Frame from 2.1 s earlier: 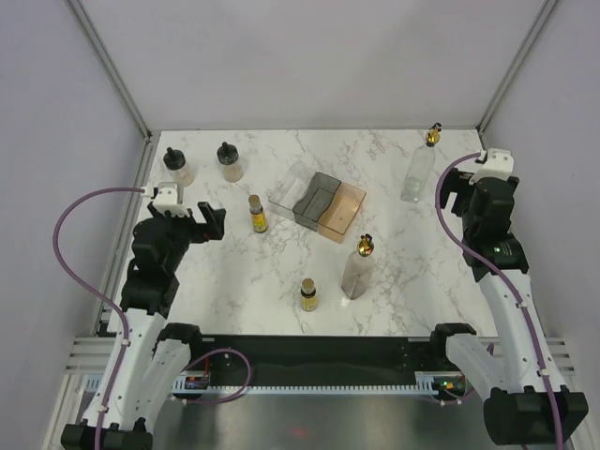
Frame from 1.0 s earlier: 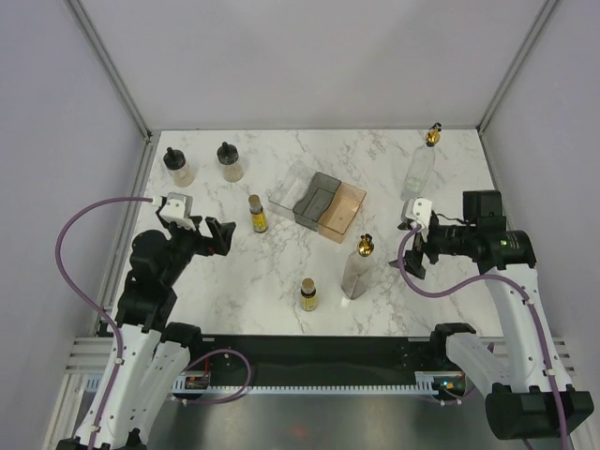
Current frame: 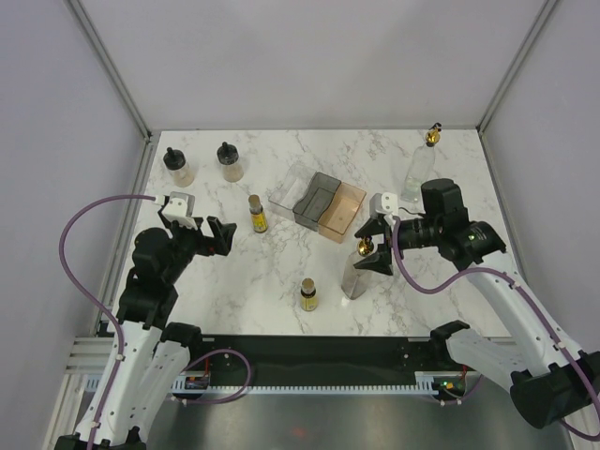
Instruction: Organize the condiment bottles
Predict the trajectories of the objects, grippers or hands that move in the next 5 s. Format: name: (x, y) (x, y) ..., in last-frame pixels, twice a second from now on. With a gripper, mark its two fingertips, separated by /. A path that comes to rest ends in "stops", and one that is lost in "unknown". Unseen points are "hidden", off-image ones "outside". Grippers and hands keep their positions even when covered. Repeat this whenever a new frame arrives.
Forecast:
gold-spout glass bottle with dark contents: (358, 269) (357, 267) (363, 230) (357, 197) (352, 175) (353, 169) (355, 176) stops
robot's right gripper: (354, 265)/(355, 235) (355, 257)/(356, 244) (356, 213)/(361, 201) (351, 174)/(361, 165) (348, 153)/(359, 146) (350, 147)/(361, 141) (350, 157)/(362, 152) (350, 149)/(381, 132) (402, 148)/(434, 130) (428, 147)/(458, 141) (421, 142)/(445, 138)

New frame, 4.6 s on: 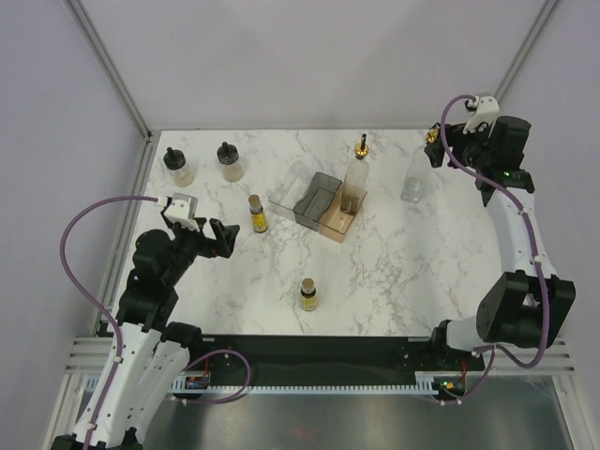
gold-spout clear glass bottle: (420, 167) (419, 167) (421, 172) (413, 188) (381, 202) (357, 193) (344, 190) (342, 193) (342, 197) stops
robot's right gripper: (426, 148)/(454, 143) (420, 141)/(443, 137) (419, 141)/(431, 138) (416, 159)/(428, 154) (374, 183)/(383, 175) (345, 170)/(353, 160) (330, 173)/(336, 162) (329, 181)/(333, 170) (329, 188)/(333, 177) (330, 189)/(338, 164) (334, 170)/(347, 140)

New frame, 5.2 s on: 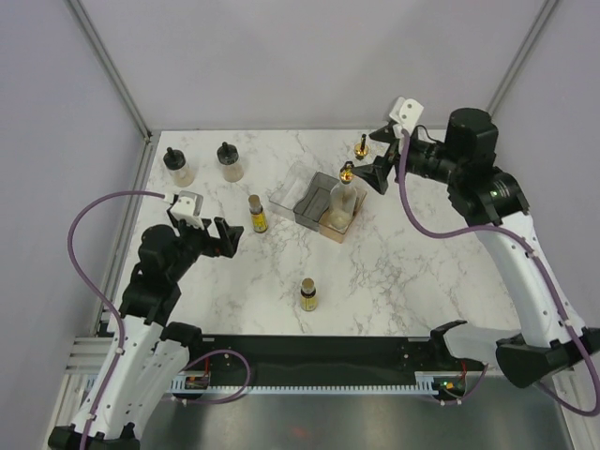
small yellow-label bottle: (257, 214) (257, 214) (257, 214) (257, 214) (266, 197) (294, 180) (316, 177) (323, 180) stops
robot's left gripper: (211, 220)/(242, 227) (227, 216)/(254, 218) (238, 207)/(262, 207) (255, 198)/(262, 198) (261, 185)/(270, 187) (296, 156)/(304, 159) (317, 157)/(325, 160) (323, 165)/(331, 168) (322, 164)/(336, 170) (313, 153)/(335, 161) (288, 145)/(316, 156)
robot's right gripper: (353, 168)/(371, 135) (400, 195)/(426, 175) (402, 213)/(426, 198) stops

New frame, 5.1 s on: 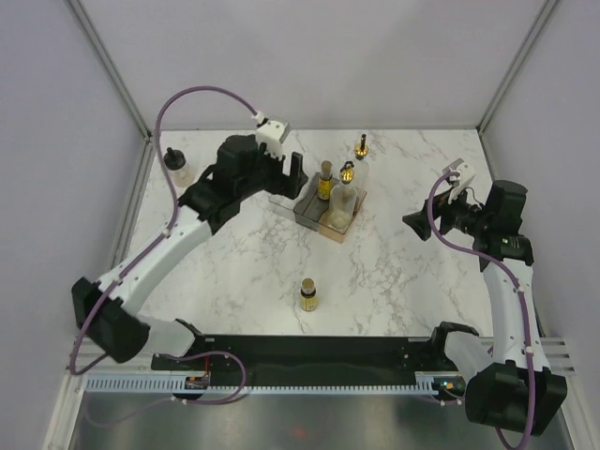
small yellow-label bottle: (308, 294) (308, 294) (308, 294) (308, 294) (308, 294) (308, 294) (308, 294) (302, 278) (294, 206) (308, 189) (311, 198)
robot's left gripper: (279, 165)/(307, 178) (275, 261)/(297, 271) (287, 283)/(313, 297) (299, 279)/(327, 293) (306, 279)/(333, 294) (298, 276)/(327, 292) (305, 279)/(314, 284) (298, 264)/(307, 268) (289, 191)/(298, 194) (307, 174)/(316, 178) (311, 185)/(320, 189)

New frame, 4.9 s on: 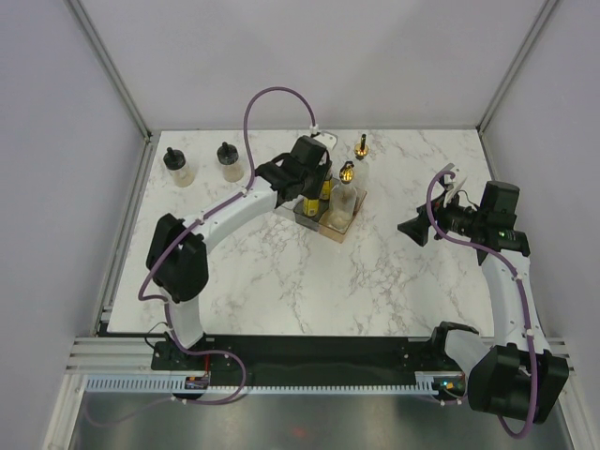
black-lid shaker jar: (230, 162) (230, 162) (230, 162) hidden (230, 162) (230, 162) (230, 162) (230, 166) (240, 161) (274, 159) (292, 159)
robot's left gripper: (311, 184)/(319, 188) (312, 186)/(320, 189) (307, 184)/(326, 191) (288, 165)/(315, 172) (223, 157)/(252, 148) (218, 170)/(244, 160) (218, 162)/(243, 153) (221, 162)/(239, 156) (228, 161)/(248, 157) (262, 155)/(281, 154) (282, 155)/(300, 155)

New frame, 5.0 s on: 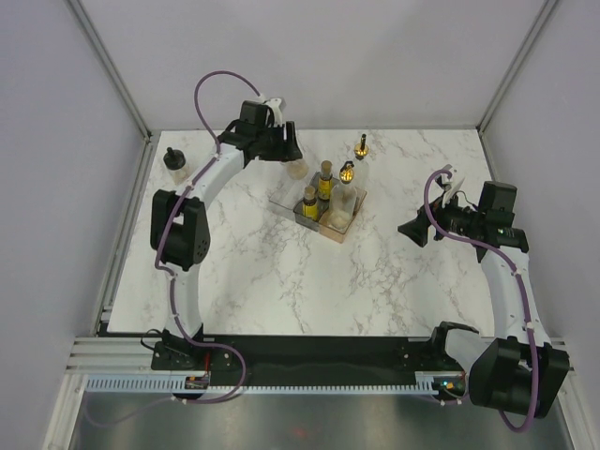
black-lid shaker jar: (293, 159) (297, 169) (298, 175) stops
black-lid shaker jar: (178, 167) (178, 167) (178, 167) (178, 167) (178, 167) (178, 167) (178, 167) (179, 164) (182, 163) (220, 175) (263, 179)
robot's left gripper: (283, 155)/(301, 156) (287, 163)/(304, 163) (289, 168)/(307, 170) (285, 163)/(310, 165) (246, 133)/(274, 132) (198, 176)/(225, 164) (170, 182)/(193, 168) (167, 163)/(190, 150) (172, 163)/(188, 154) (210, 171)/(226, 163) (260, 173)/(277, 170)

